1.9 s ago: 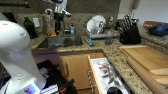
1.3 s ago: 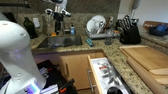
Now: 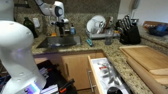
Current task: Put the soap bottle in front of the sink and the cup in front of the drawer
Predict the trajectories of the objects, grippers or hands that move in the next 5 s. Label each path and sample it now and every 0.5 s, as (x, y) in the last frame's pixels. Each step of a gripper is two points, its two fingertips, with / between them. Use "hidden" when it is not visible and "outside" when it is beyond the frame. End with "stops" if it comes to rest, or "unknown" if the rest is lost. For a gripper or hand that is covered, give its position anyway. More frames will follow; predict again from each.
gripper: (62, 37)/(61, 35) (64, 27)/(62, 25) (67, 28)/(66, 26) (69, 30)/(69, 28) (69, 28)/(69, 25) (70, 27)/(69, 24) (70, 25)/(70, 21) stops

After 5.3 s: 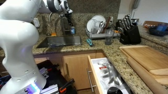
gripper: (71, 25)/(71, 23) (70, 25)/(71, 23) (70, 24)/(70, 22) (72, 28)/(72, 25) (73, 28)/(73, 25) (74, 27)/(74, 26) (76, 27)/(76, 27) (76, 27)/(76, 26) (75, 28)/(76, 25) (74, 27)/(77, 24) (74, 27)/(78, 24)

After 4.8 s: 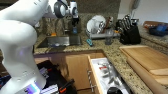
gripper: (75, 27)/(78, 24) (74, 26)/(78, 24) (73, 27)/(77, 25) (72, 26)/(76, 24) (72, 26)/(76, 24) (71, 26)/(75, 24) (72, 26)/(76, 24) (72, 26)/(76, 25) (70, 27)/(74, 25) (71, 26)/(75, 25) (72, 28)/(76, 25)

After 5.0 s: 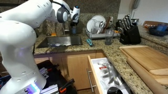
blue soap pump bottle: (74, 29) (74, 29) (73, 29) (72, 29) (72, 29) (74, 29) (77, 28) (77, 28) (78, 28) (78, 30) (79, 33)
gripper: (72, 28)/(76, 25) (72, 29)/(75, 27) (71, 30)/(75, 28) (70, 29)/(73, 27) (70, 29)/(73, 28) (71, 29)/(74, 28) (75, 27)/(78, 26) (76, 27)/(79, 26) (76, 27)/(80, 26) (77, 31)/(80, 30) (77, 34)/(81, 33)

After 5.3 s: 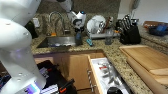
blue soap pump bottle: (79, 34) (77, 32) (78, 32) (78, 35) (77, 38) (77, 36) (78, 35) (79, 35) (79, 39) stops
gripper: (77, 34)/(81, 33) (75, 31)/(79, 30) (77, 31)/(81, 31) (77, 35)/(82, 34) (75, 37)/(80, 36) (75, 34)/(79, 34) (75, 34)/(80, 33) (78, 33)/(82, 33) (78, 37)/(81, 37) (78, 37)/(82, 37) (79, 35)/(82, 36)

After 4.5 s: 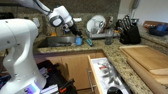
blue soap pump bottle: (79, 39) (79, 38) (82, 39) (84, 41) stops
gripper: (78, 37)/(82, 37) (79, 35)/(82, 36) (79, 36)/(83, 37) (83, 38)/(86, 38) (81, 36)/(86, 36) (81, 33)/(86, 33) (78, 24)/(84, 25) (87, 17)/(91, 18) (88, 17)/(92, 19) (90, 3)/(98, 6) (101, 2)/(109, 8)

